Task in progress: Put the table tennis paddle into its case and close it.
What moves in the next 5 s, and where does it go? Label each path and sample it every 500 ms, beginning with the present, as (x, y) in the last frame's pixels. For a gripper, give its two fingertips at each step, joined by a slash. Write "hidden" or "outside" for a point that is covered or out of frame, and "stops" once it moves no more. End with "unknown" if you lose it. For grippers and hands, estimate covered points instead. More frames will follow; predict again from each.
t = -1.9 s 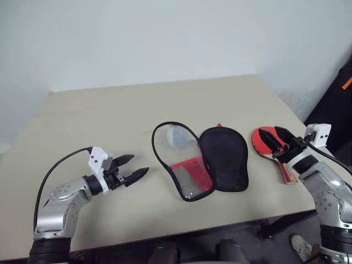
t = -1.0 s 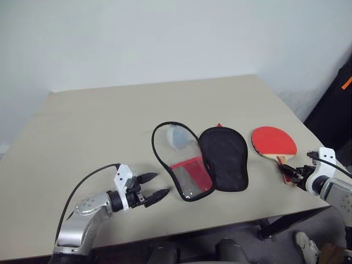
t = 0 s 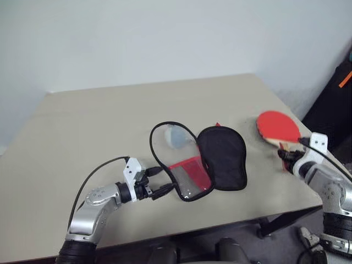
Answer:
red table tennis paddle: (279, 135) (241, 131) (223, 146) (223, 150) (225, 150) (225, 150) (225, 151) (226, 151) (227, 151) (228, 151) (225, 155)
red and black paddle case: (200, 160) (200, 160) (200, 160) (201, 160) (202, 160) (212, 157) (221, 154) (225, 154) (228, 156) (230, 158) (227, 163)
left gripper: (175, 185)/(164, 168) (178, 184)/(166, 168) (183, 185)/(169, 169) (184, 185)/(170, 169) (185, 184)/(171, 169) (204, 173)/(190, 160) (222, 162)/(210, 150) (232, 160)/(221, 151) (234, 163)/(225, 157) (236, 166)/(230, 163) (224, 169)/(219, 168)
right gripper: (278, 151)/(286, 152) (242, 150)/(250, 149) (227, 163)/(235, 161) (226, 167)/(235, 163) (227, 169)/(238, 164) (238, 152)/(251, 152) (249, 135)/(264, 140) (252, 134)/(268, 140) (257, 135)/(273, 143) (261, 137)/(278, 145) (263, 139)/(281, 148)

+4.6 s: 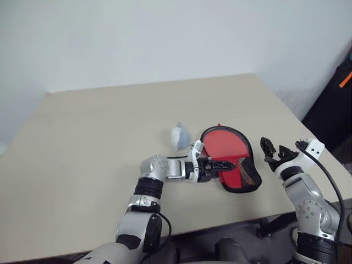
red table tennis paddle: (228, 151) (225, 156) (220, 163) (224, 177) stops
red and black paddle case: (230, 158) (226, 164) (220, 171) (226, 187) (225, 189) (221, 186) stops
blue and white plush zipper charm: (180, 137) (180, 137) (179, 137) (181, 153) (178, 158) (177, 158) (177, 158) (177, 158) (178, 160) (176, 161) (174, 162)
left gripper: (237, 166)/(231, 164) (221, 171)/(217, 169) (208, 179)/(204, 177) (217, 202)/(212, 198) (215, 204)/(210, 200) (203, 202)/(198, 196) (186, 205)/(178, 196) (219, 191)/(208, 176) (218, 189)/(206, 171) (218, 185)/(205, 168) (218, 185)/(204, 168)
right gripper: (262, 137)/(279, 145) (264, 140)/(281, 149) (265, 142)/(283, 151) (265, 145)/(284, 154) (263, 147)/(282, 155) (259, 141)/(277, 148) (256, 134)/(272, 140) (251, 122)/(268, 127) (239, 114)/(256, 117) (190, 142)/(203, 137) (179, 155)/(184, 149)

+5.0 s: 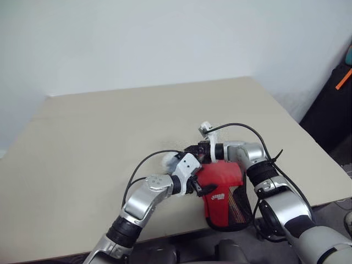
blue and white plush zipper charm: (174, 162) (171, 164) (178, 144) (204, 137) (238, 133) (267, 154) (270, 184) (265, 207) (261, 201) (256, 195) (256, 192)
right gripper: (179, 155)/(184, 149) (173, 164)/(176, 158) (182, 141)/(184, 139) (209, 135)/(211, 133) (243, 134)/(245, 131) (273, 158)/(275, 155) (278, 189)/(281, 185) (275, 213)/(276, 207) (269, 206)/(272, 201) (263, 199)/(267, 195) (263, 187)/(268, 185)

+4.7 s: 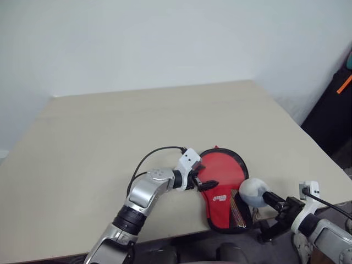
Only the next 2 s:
blue and white plush zipper charm: (255, 193) (257, 192) (260, 192) (266, 193) (267, 193)
left gripper: (219, 182)/(206, 167) (218, 179)/(204, 165) (217, 177)/(202, 163) (186, 168)/(174, 156) (159, 181)/(147, 163)
right gripper: (263, 196)/(267, 192) (264, 181)/(269, 180) (265, 166)/(272, 168) (267, 151)/(274, 152) (256, 142)/(266, 139)

